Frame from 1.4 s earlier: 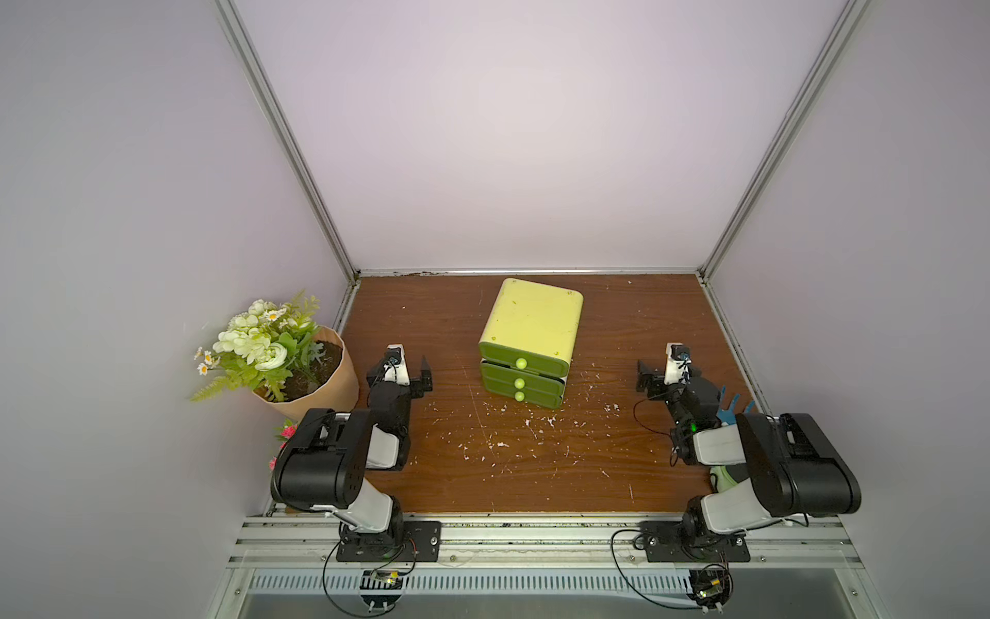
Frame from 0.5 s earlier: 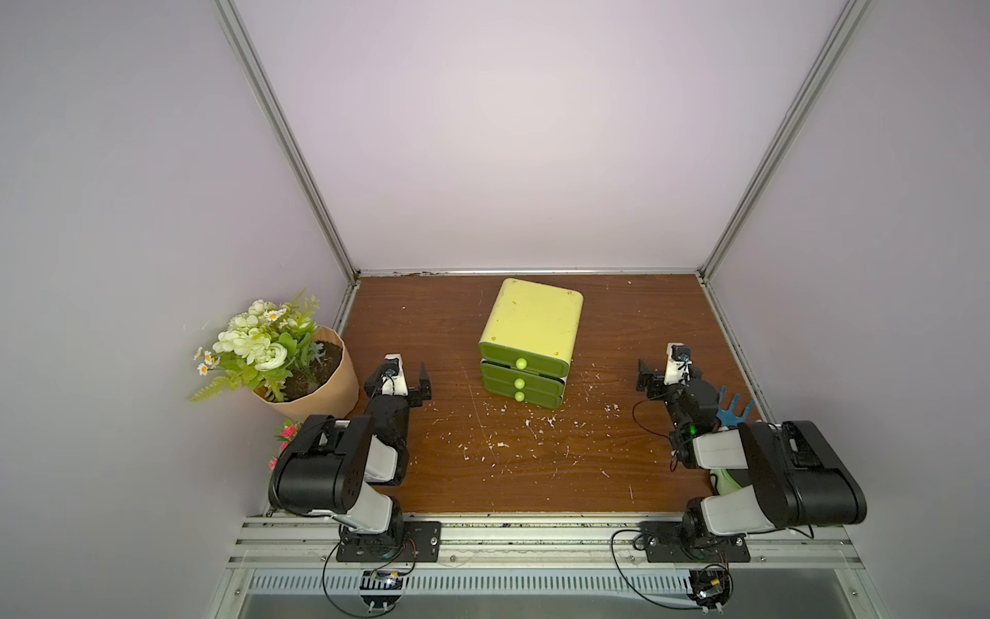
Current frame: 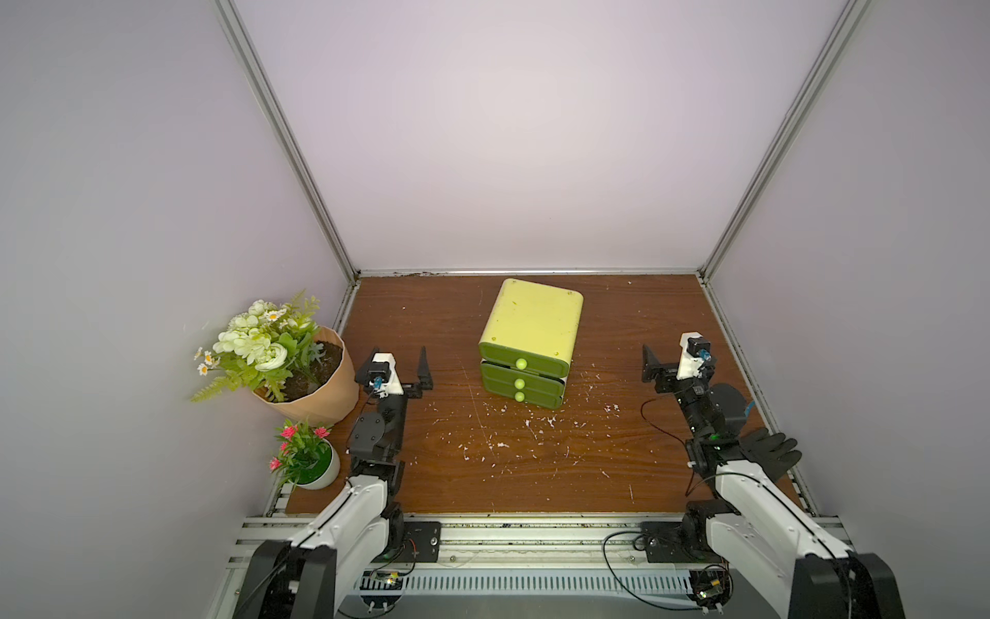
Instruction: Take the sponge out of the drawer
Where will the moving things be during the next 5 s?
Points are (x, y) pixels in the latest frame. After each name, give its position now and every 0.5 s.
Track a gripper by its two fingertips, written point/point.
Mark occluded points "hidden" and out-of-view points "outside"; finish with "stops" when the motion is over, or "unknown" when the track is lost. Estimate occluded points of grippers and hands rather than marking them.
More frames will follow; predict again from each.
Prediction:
yellow-green drawer cabinet: (531, 340) (531, 340) (531, 340) (530, 339) (528, 334) (524, 321) (518, 302) stops
green drawer with round knob: (529, 334) (529, 334) (529, 334) (528, 332) (527, 327) (523, 313) (518, 293) stops
robot's left gripper: (382, 347)/(425, 348) (420, 315)/(455, 325) (453, 331)/(482, 349) (470, 350)/(490, 364) (472, 346)/(493, 361) (473, 346)/(493, 361) (473, 347)/(493, 361) (469, 319)/(491, 329) (470, 278)/(494, 290) (479, 314)/(499, 325) (470, 308)/(492, 316)
robot's right gripper: (644, 346)/(684, 341) (628, 349)/(658, 334) (579, 387)/(596, 362) (555, 388)/(570, 369) (557, 362)/(569, 353) (556, 339)/(569, 332) (550, 314)/(563, 309) (542, 310)/(558, 304) (539, 277)/(564, 260) (551, 310)/(570, 291) (553, 313)/(572, 295)

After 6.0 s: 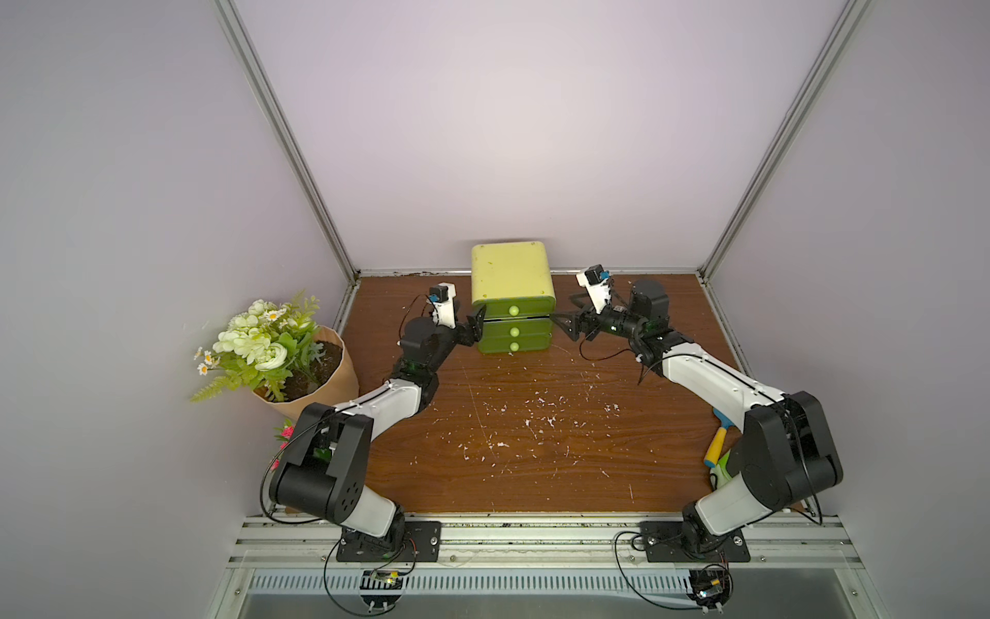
green drawer with round knob: (512, 286) (512, 286) (512, 286) (512, 286) (512, 286) (514, 296) (515, 306) (517, 316) (518, 324) stops
robot's left gripper: (463, 302)/(486, 306) (499, 298)/(523, 304) (505, 304)/(527, 307) (508, 308)/(522, 309) (511, 309)/(520, 310) (514, 320)/(522, 321) (516, 332)/(525, 334) (519, 346)/(527, 348) (519, 355)/(528, 357) (516, 360)/(537, 366) (503, 354)/(531, 362)
robot's right gripper: (552, 314)/(569, 297) (555, 308)/(575, 292) (565, 303)/(588, 288) (569, 301)/(593, 287) (569, 301)/(594, 287) (569, 304)/(592, 290) (566, 308)/(588, 293) stops

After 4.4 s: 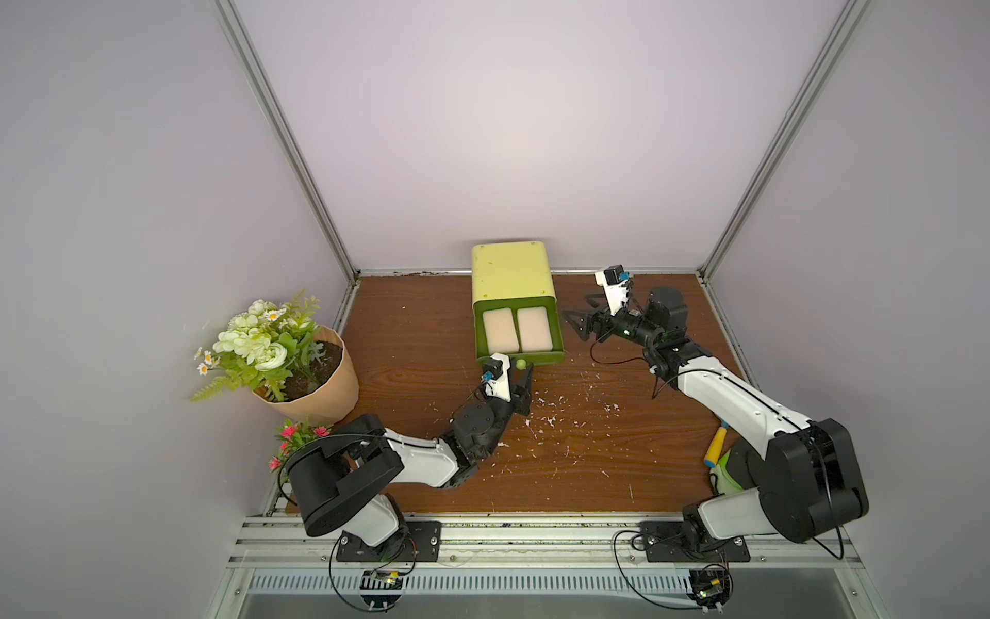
robot's left gripper: (517, 360)/(533, 365) (506, 357)/(532, 365) (494, 339)/(527, 349) (503, 303)/(535, 311) (530, 307)/(559, 315) (534, 315)/(561, 319) (524, 315)/(548, 316) stops
robot's right gripper: (565, 310)/(585, 295) (564, 308)/(585, 293) (555, 308)/(577, 294) (557, 310)/(584, 297) (578, 305)/(611, 293) (608, 303)/(643, 294) stops

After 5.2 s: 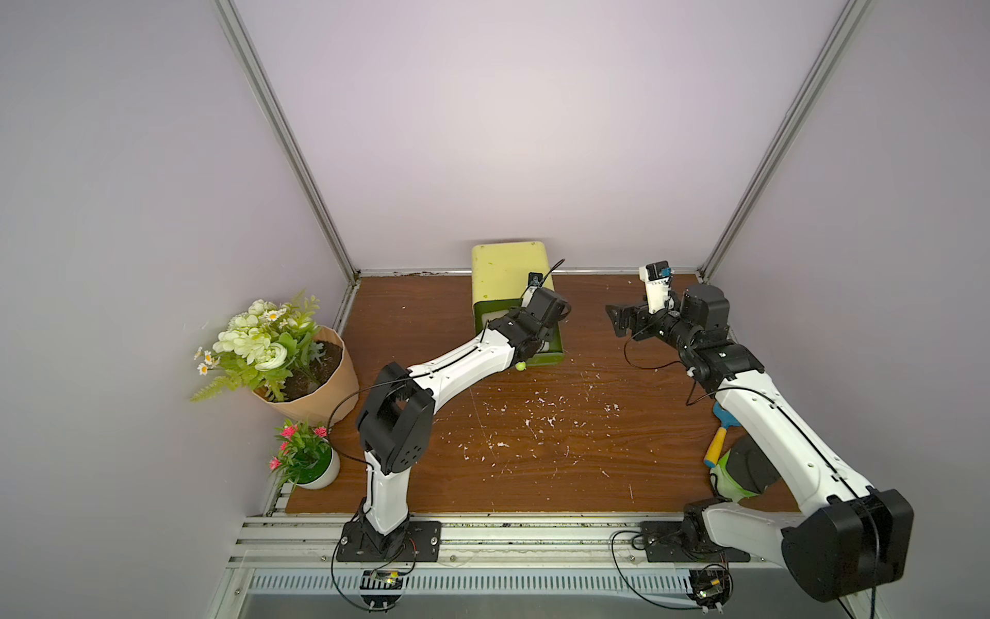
beige rectangular sponge: (534, 328) (532, 323) (527, 319) (514, 340) (476, 376) (458, 399) stops
robot's left gripper: (521, 313)/(543, 314) (521, 305)/(542, 305) (514, 297)/(536, 298) (502, 319)/(525, 321) (464, 357)/(486, 357) (445, 383)/(466, 382) (436, 388)/(456, 385) (440, 385)/(461, 384) (440, 386)/(465, 385) (434, 382)/(469, 380) (428, 360)/(465, 356)
robot's right gripper: (608, 305)/(643, 295) (608, 305)/(643, 295) (608, 305)/(643, 295) (608, 305)/(643, 295) (608, 305)/(642, 295) (605, 307)/(639, 296) (602, 309)/(635, 297) (600, 310)/(632, 299) (598, 312)/(630, 301) (596, 314)/(626, 302) (588, 317)/(614, 304)

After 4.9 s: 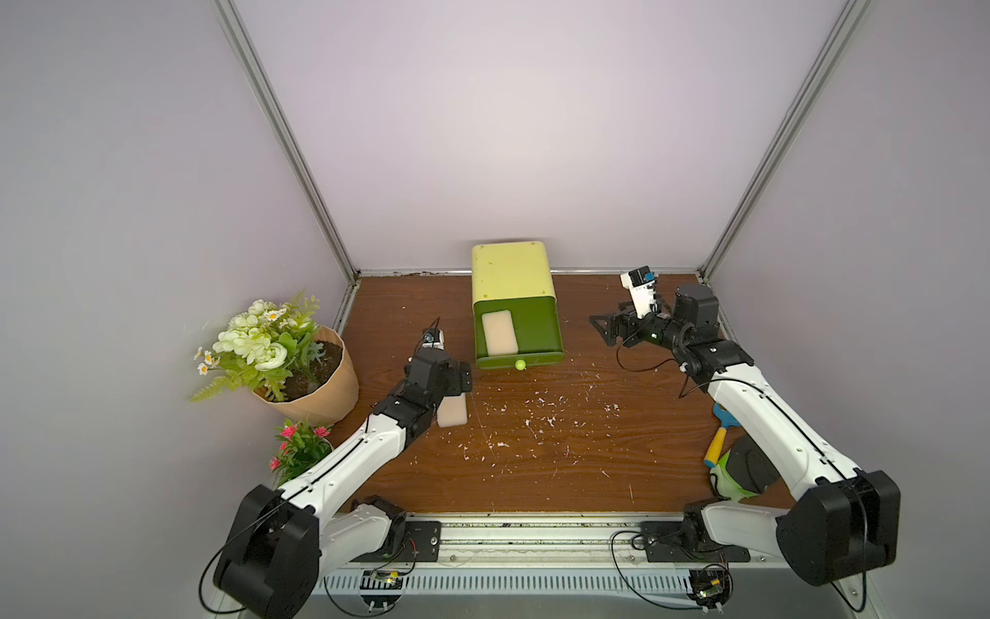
beige rectangular sponge: (500, 333) (500, 333) (500, 333) (500, 333) (500, 333) (500, 333) (501, 333) (501, 328) (516, 320) (523, 351) (525, 408)
robot's left gripper: (428, 365)/(465, 362) (440, 345)/(478, 344) (463, 305)/(500, 306) (460, 305)/(499, 309) (445, 311)/(485, 316) (445, 313)/(485, 317) (446, 314)/(485, 318) (448, 313)/(487, 318) (452, 313)/(490, 320) (455, 317)/(493, 326) (455, 318)/(493, 327)
robot's right gripper: (591, 316)/(618, 303) (562, 325)/(579, 309) (527, 332)/(542, 319) (510, 330)/(521, 322) (508, 329)/(518, 323) (506, 328)/(510, 326) (507, 327)/(508, 327) (513, 318)/(513, 317) (530, 307)/(530, 307) (547, 343)/(547, 343) (547, 401)/(547, 401)

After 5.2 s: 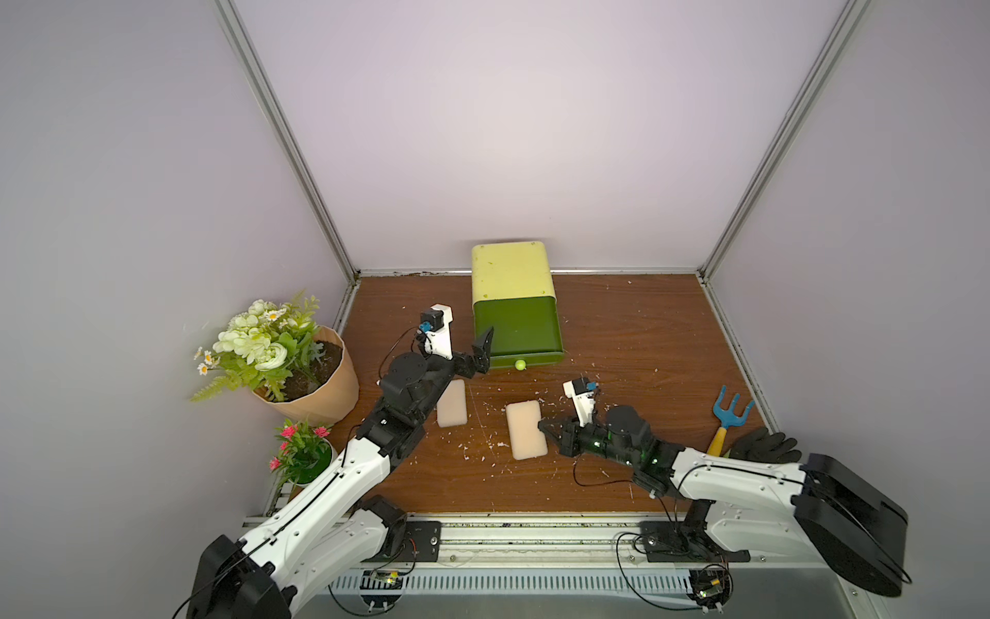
beige rectangular sponge: (526, 430) (481, 453) (458, 466) stops
robot's left gripper: (454, 318)/(493, 328) (454, 319)/(492, 328) (453, 318)/(491, 327) (453, 319)/(491, 328) (454, 320)/(492, 329) (454, 320)/(492, 329) (456, 322)/(494, 334) (465, 332)/(501, 351) (460, 342)/(495, 358) (462, 350)/(496, 364) (454, 344)/(490, 356)
robot's right gripper: (539, 424)/(539, 424) (491, 451)/(491, 451) (471, 458)/(471, 458) (469, 459)/(472, 460) (466, 459)/(474, 463) (462, 466)/(470, 470) (475, 443)/(485, 443) (503, 410)/(524, 405) (542, 388)/(567, 385) (552, 374)/(577, 372) (548, 357)/(572, 355)

